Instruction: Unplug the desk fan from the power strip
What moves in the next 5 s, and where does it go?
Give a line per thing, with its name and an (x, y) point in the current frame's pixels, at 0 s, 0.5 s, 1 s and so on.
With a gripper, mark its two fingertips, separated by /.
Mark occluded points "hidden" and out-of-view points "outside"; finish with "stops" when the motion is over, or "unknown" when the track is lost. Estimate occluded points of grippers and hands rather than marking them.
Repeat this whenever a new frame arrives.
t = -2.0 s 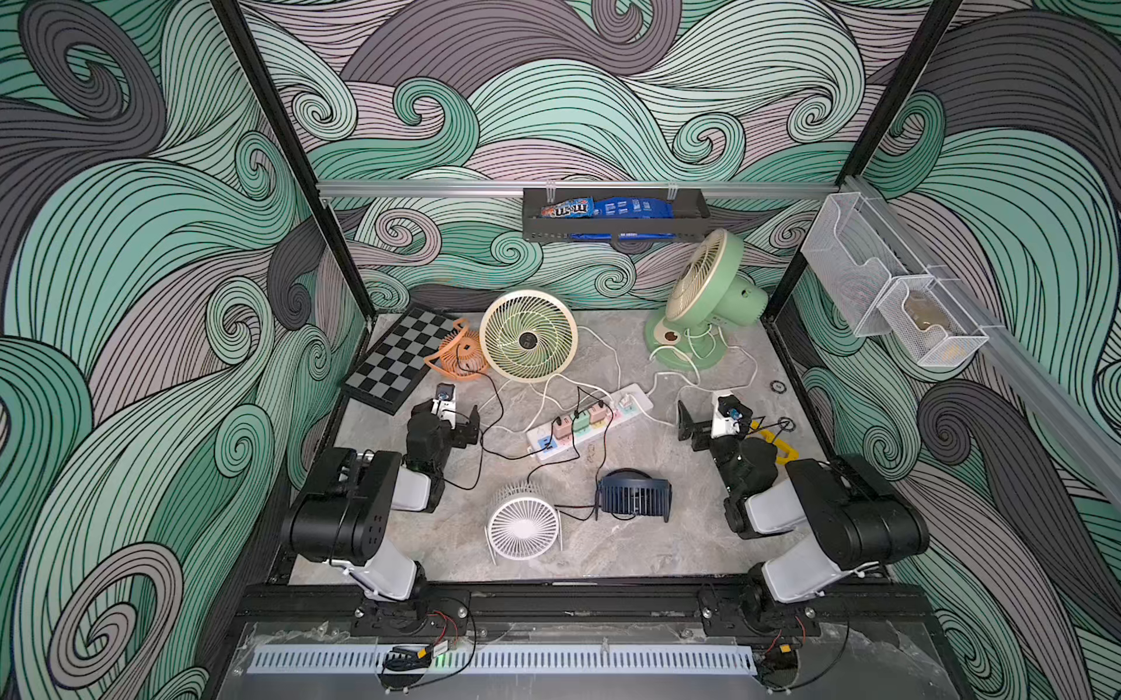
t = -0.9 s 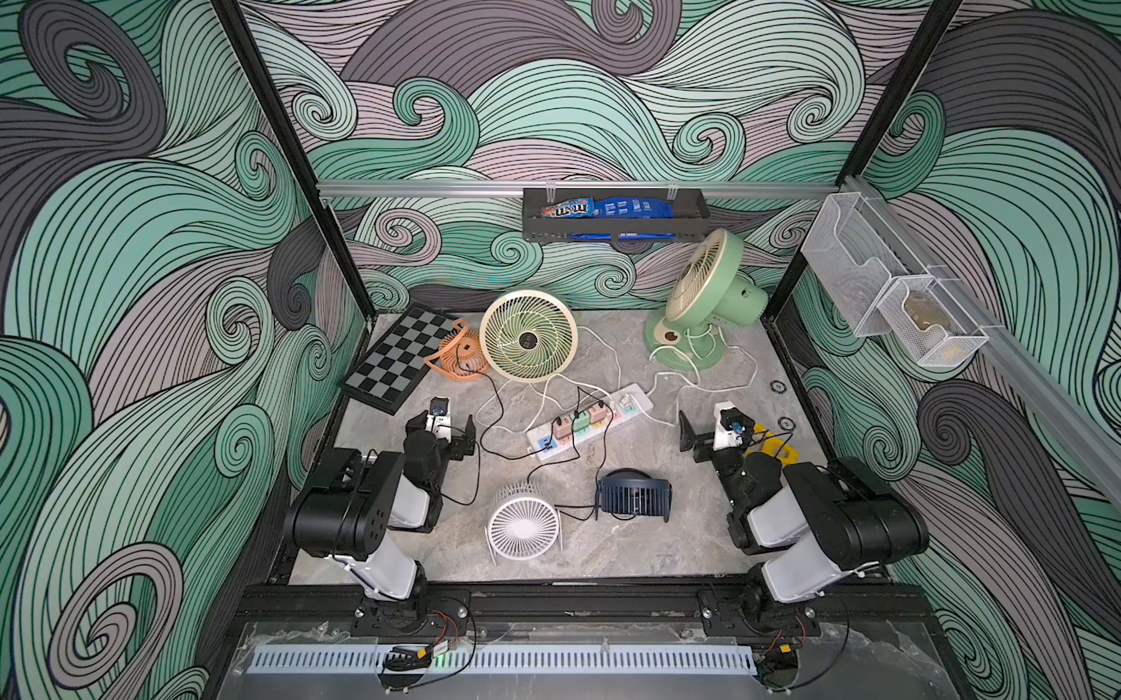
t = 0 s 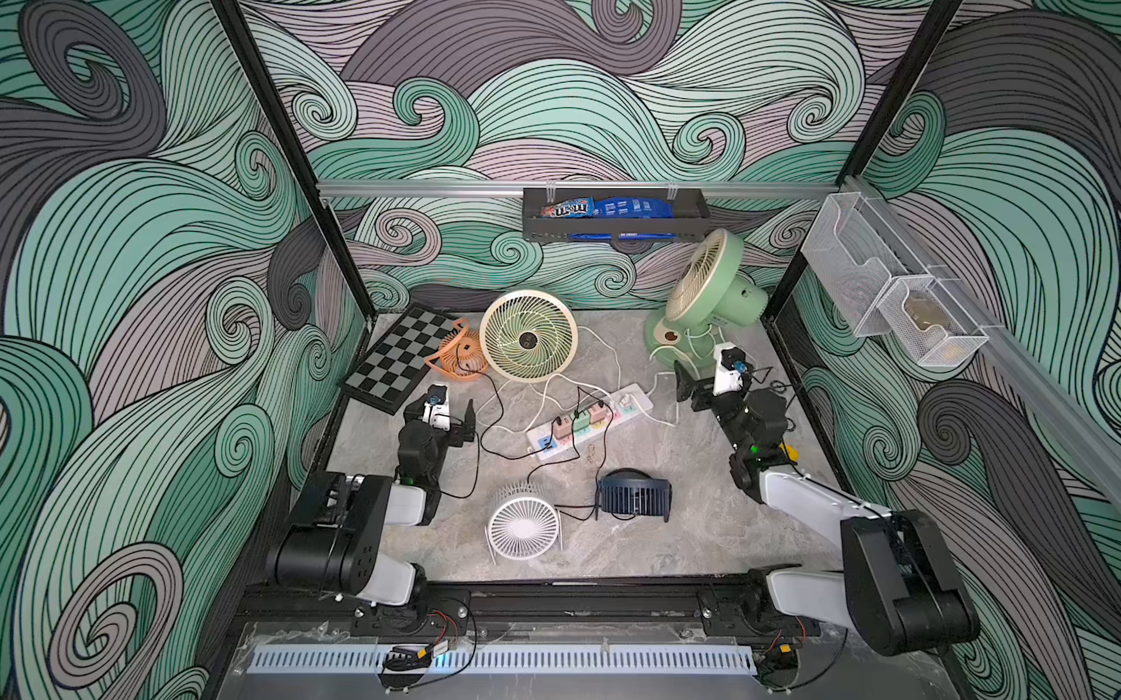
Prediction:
left gripper: (471, 401)/(427, 395) (474, 379)/(438, 377) (480, 386)/(458, 378) (497, 413)/(482, 403) (515, 429)/(504, 422) (533, 425)/(522, 429) (551, 425)/(539, 432) (561, 424)/(549, 432) (566, 424)/(554, 433) stops
right gripper: (676, 362)/(716, 359) (657, 358)/(690, 356) (634, 378)/(655, 372) (588, 401)/(604, 393) (569, 418)/(581, 409) (589, 426)/(597, 417) (586, 432)/(593, 425) stops

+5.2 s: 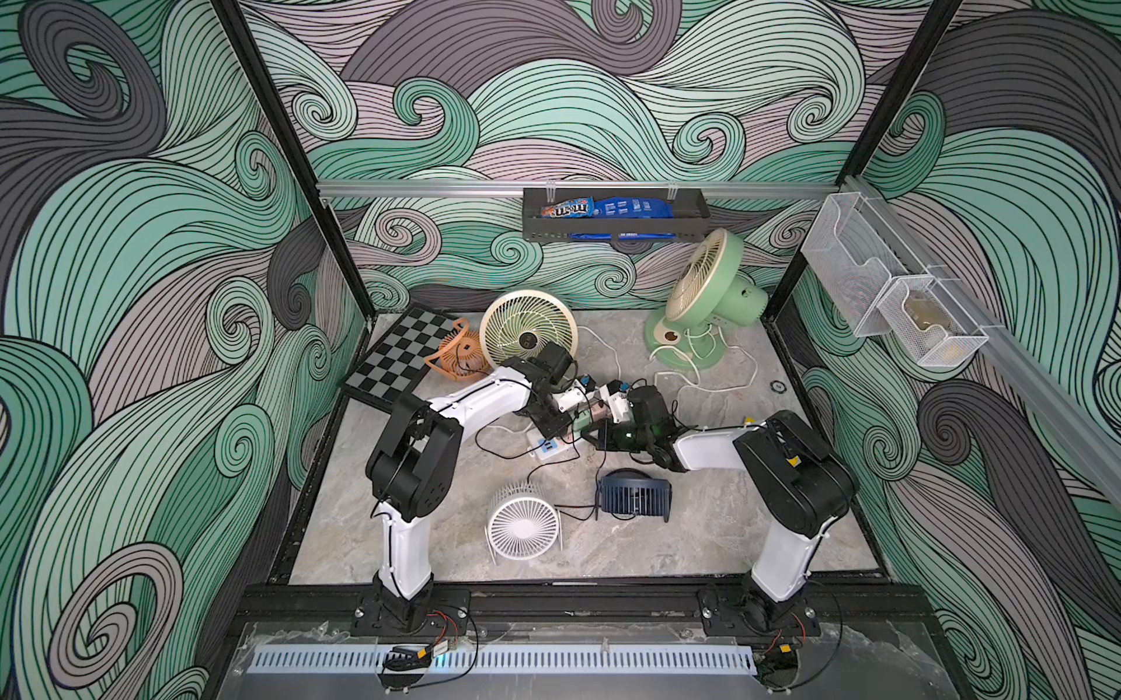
left gripper: (571, 429)/(557, 436) (571, 432)/(555, 439) (571, 431)/(554, 439) (571, 433)/(554, 440) (570, 435)/(552, 443) (569, 436)/(552, 444) (569, 436)/(552, 444) (515, 415)/(500, 425) (461, 393)/(448, 405) (431, 397)/(417, 407) (433, 407)/(419, 416)
right gripper: (580, 434)/(587, 427) (580, 434)/(587, 427) (580, 434)/(587, 427) (580, 434)/(587, 427) (580, 434)/(587, 427) (580, 434)/(587, 427) (580, 434)/(587, 427) (585, 426)/(592, 419) (590, 418)/(597, 411) (597, 408)/(604, 402) (598, 408)/(605, 402)

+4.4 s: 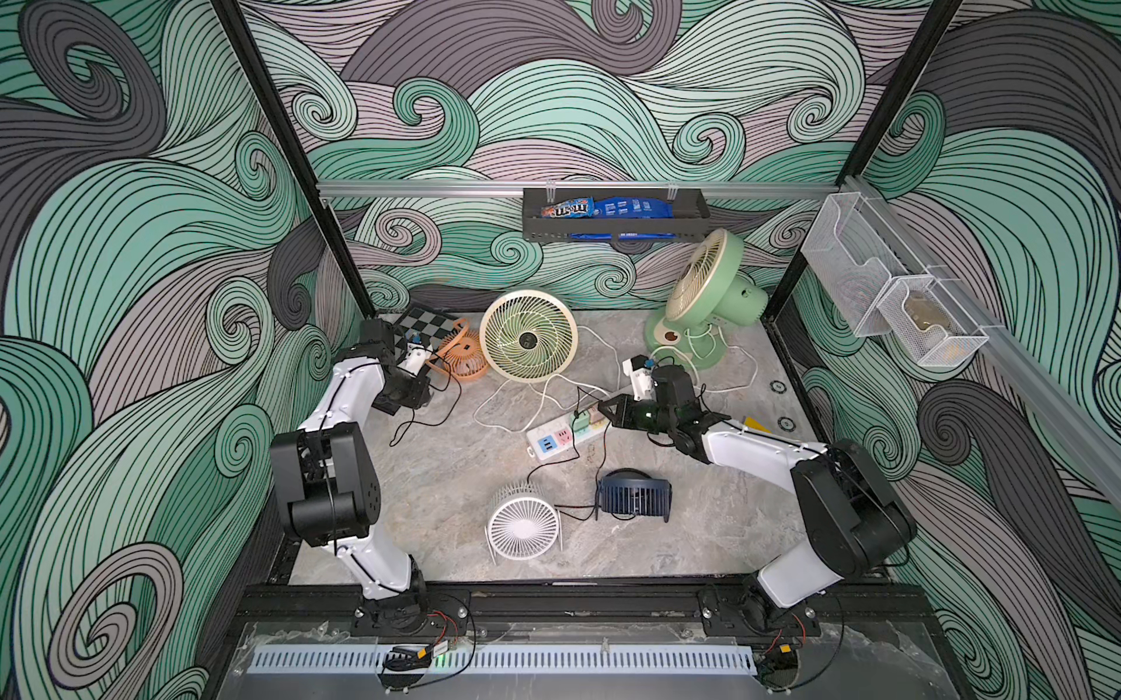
pink plug adapter: (426, 397) (427, 407) (426, 416) (421, 421) (420, 422) hidden hidden hidden hidden hidden hidden
left gripper: (431, 395)/(417, 406) (433, 406)/(419, 415) (441, 406)/(426, 415) (464, 380)/(449, 392) (524, 402)/(510, 412) (552, 417)/(538, 425) (570, 421)/(556, 430) (583, 418)/(569, 429) stops
right gripper: (597, 408)/(604, 402) (598, 408)/(605, 402) (598, 409)/(605, 403) (596, 413)/(603, 406) (591, 425)/(598, 418) stops

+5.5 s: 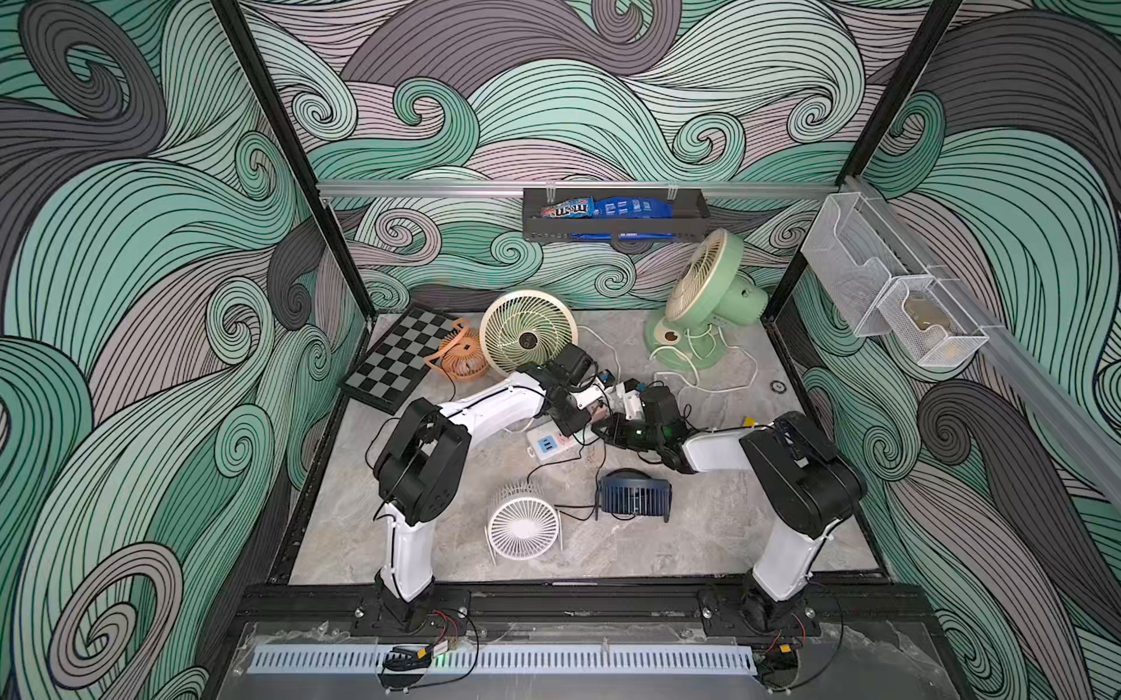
left gripper: (589, 423)/(573, 432) (589, 423)/(573, 432) (589, 423)/(573, 432) (586, 423)/(570, 432) (585, 422)/(569, 430) (585, 422)/(569, 430) (584, 421)/(569, 430) (583, 420)/(567, 429) (581, 419)/(565, 429) (579, 419)/(563, 429) (566, 408)/(551, 419)

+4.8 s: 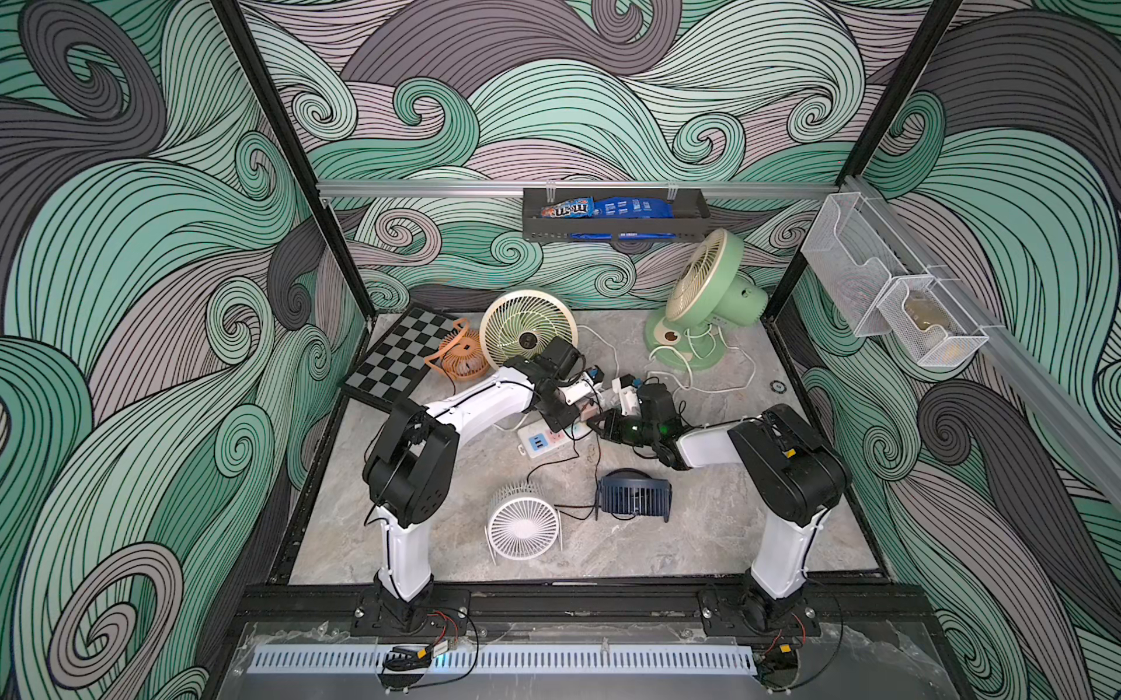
green plug adapter: hidden (538, 392) (541, 391) (557, 420) (531, 445) (484, 455) (434, 462) (461, 469) (459, 483) (456, 479) (454, 474)
left gripper: (578, 418)/(562, 429) (549, 393)/(535, 404) (546, 387)/(532, 398) (563, 416)/(551, 427) (532, 442)/(524, 455) (486, 450)/(476, 463) (440, 455)/(426, 467) (462, 460)/(450, 473) (466, 459)/(452, 471) (512, 435)/(497, 446) (559, 411)/(543, 422)
right gripper: (585, 423)/(592, 416) (585, 422)/(592, 416) (599, 408)/(606, 401) (628, 390)/(636, 385) (634, 395)/(643, 390) (633, 400)/(641, 395) (632, 404)/(639, 399) (613, 418)/(620, 413) (604, 415)/(611, 409) stops

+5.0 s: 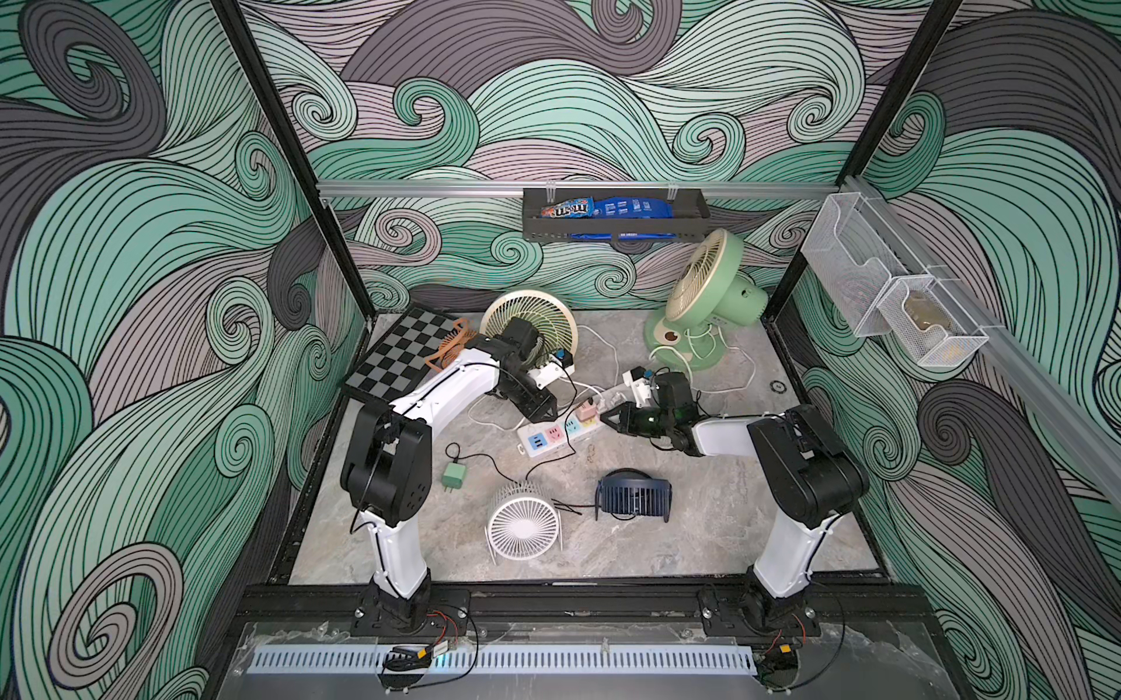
pink plug adapter: (587, 409) (587, 409) hidden hidden hidden hidden hidden hidden hidden (546, 385) (511, 374)
left gripper: (559, 411)/(543, 422) (579, 411)/(563, 422) (595, 411)/(578, 422) (597, 411)/(580, 422) (597, 411)/(580, 422) (597, 413)/(580, 424) (597, 415)/(580, 426) (595, 415)/(578, 425) (591, 405)/(574, 416) (554, 381)/(537, 394) (515, 373)/(501, 387)

